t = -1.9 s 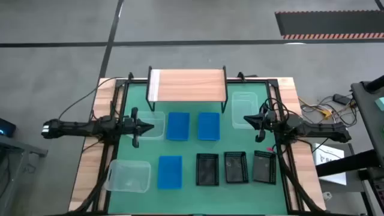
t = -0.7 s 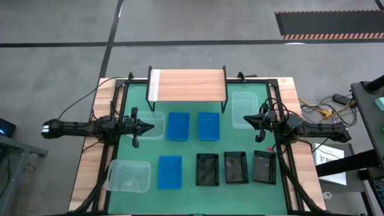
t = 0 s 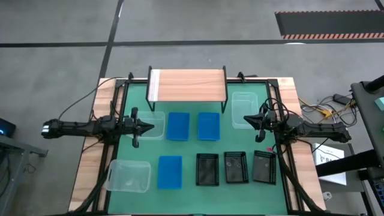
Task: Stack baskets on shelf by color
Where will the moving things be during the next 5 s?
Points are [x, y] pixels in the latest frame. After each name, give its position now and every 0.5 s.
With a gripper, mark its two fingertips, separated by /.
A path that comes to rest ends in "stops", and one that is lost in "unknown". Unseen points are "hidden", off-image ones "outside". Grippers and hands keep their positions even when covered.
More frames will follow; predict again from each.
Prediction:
robot's left gripper: [155, 127]/[155, 127] [155, 127]/[155, 127] [150, 120]/[150, 120] [141, 112]/[141, 112] [135, 105]/[135, 105] [141, 104]/[141, 104] stops
robot's right gripper: [241, 119]/[241, 119] [241, 119]/[241, 119] [242, 118]/[242, 117] [243, 115]/[243, 115] [241, 115]/[241, 115] [232, 121]/[232, 121] [217, 132]/[217, 132] [206, 137]/[206, 137] [207, 138]/[207, 138] [201, 143]/[201, 140] [209, 146]/[208, 139]

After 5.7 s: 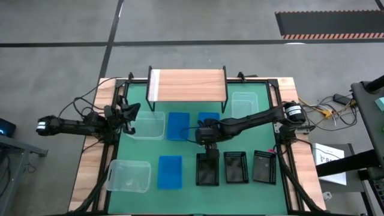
blue plastic basket: [209, 126] [207, 127] [205, 128] [201, 124] [191, 100] [192, 83] [191, 83] [188, 83] [182, 83] [176, 83] [172, 83]
robot's right gripper: [204, 144]/[204, 137] [205, 142]/[205, 140] [208, 141]/[208, 141] [198, 143]/[198, 143] [188, 113]/[188, 113] [187, 94]/[187, 94] [187, 95]/[187, 92] [189, 91]/[190, 86] [211, 81]/[211, 81] [192, 80]/[192, 80] [185, 76]/[185, 76]

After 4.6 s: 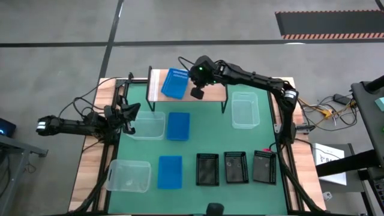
blue plastic basket: [175, 83] [171, 83] [167, 84] [164, 84] stops
robot's left gripper: [143, 105]/[143, 105] [143, 105]/[143, 105] [143, 105]/[143, 105] [143, 105]/[143, 105] [143, 105]/[143, 105] [144, 109]/[144, 109] [149, 111]/[149, 111] [158, 112]/[158, 112] [176, 127]/[176, 127] [179, 138]/[179, 138] [159, 133]/[160, 133]
robot's right gripper: [191, 80]/[191, 80] [183, 76]/[183, 76] [180, 82]/[180, 82] [175, 79]/[175, 79] [189, 94]/[189, 94] [203, 133]/[203, 133] [214, 148]/[214, 148] [218, 140]/[218, 140] [226, 124]/[226, 124] stops

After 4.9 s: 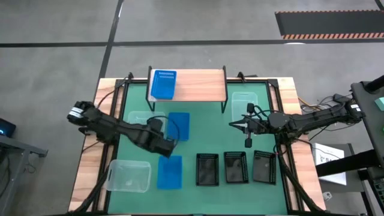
clear plastic container: [146, 125] [146, 125] [146, 125] [145, 125] [145, 125] [146, 124] [149, 133] [183, 137] [206, 118] [203, 89] [199, 81]
robot's left gripper: [159, 134]/[159, 134] [160, 126]/[164, 128] [160, 123]/[167, 125] [162, 123]/[168, 126] [163, 125]/[165, 125] [163, 127]/[163, 127] [160, 137]/[160, 137] [181, 156]/[181, 156] [200, 122]/[200, 122] [203, 101]/[203, 101] [199, 98]/[199, 98]

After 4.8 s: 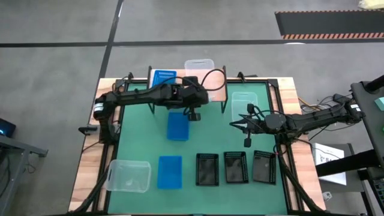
clear plastic container: [200, 80] [198, 82] [196, 83] [194, 82] [191, 82] stops
robot's left gripper: [201, 97]/[201, 97] [197, 101]/[197, 101] [195, 97]/[195, 97] [192, 96]/[192, 96] [191, 95]/[191, 95] [189, 92]/[189, 95] [188, 94]/[188, 99] [191, 121]/[191, 127] [189, 137]/[189, 143] [174, 120]/[175, 126] [160, 109]/[162, 114]
robot's right gripper: [229, 124]/[229, 124] [229, 124]/[229, 124] [229, 124]/[229, 124] [229, 124]/[229, 124] [229, 124]/[229, 124] [229, 124]/[229, 124] [229, 124]/[229, 124] [229, 124]/[229, 124] [229, 125]/[229, 125] [221, 131]/[221, 131] [206, 135]/[206, 135]

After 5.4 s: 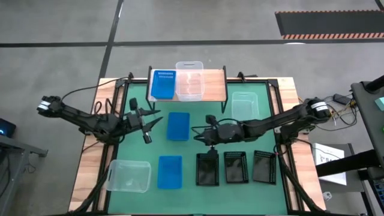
blue plastic basket: [178, 126] [178, 126] [178, 126] [178, 126] [179, 125] [176, 128] [171, 131] [162, 119] [161, 92] [162, 83] [163, 75]
robot's left gripper: [161, 111]/[162, 116] [158, 114]/[159, 119] [155, 114]/[156, 119] [153, 113]/[155, 118] [153, 113]/[155, 118] [153, 113]/[155, 118] [147, 111]/[149, 116] [142, 109]/[144, 114] [140, 107]/[142, 112] stops
robot's right gripper: [193, 138]/[193, 138] [185, 140]/[185, 140] [180, 140]/[180, 134] [175, 142]/[175, 136] [176, 138]/[176, 135] [175, 140]/[175, 139] [171, 143]/[171, 143] [164, 132]/[164, 132] [162, 99]/[162, 98] [163, 84]/[163, 84] [163, 85]/[163, 85]

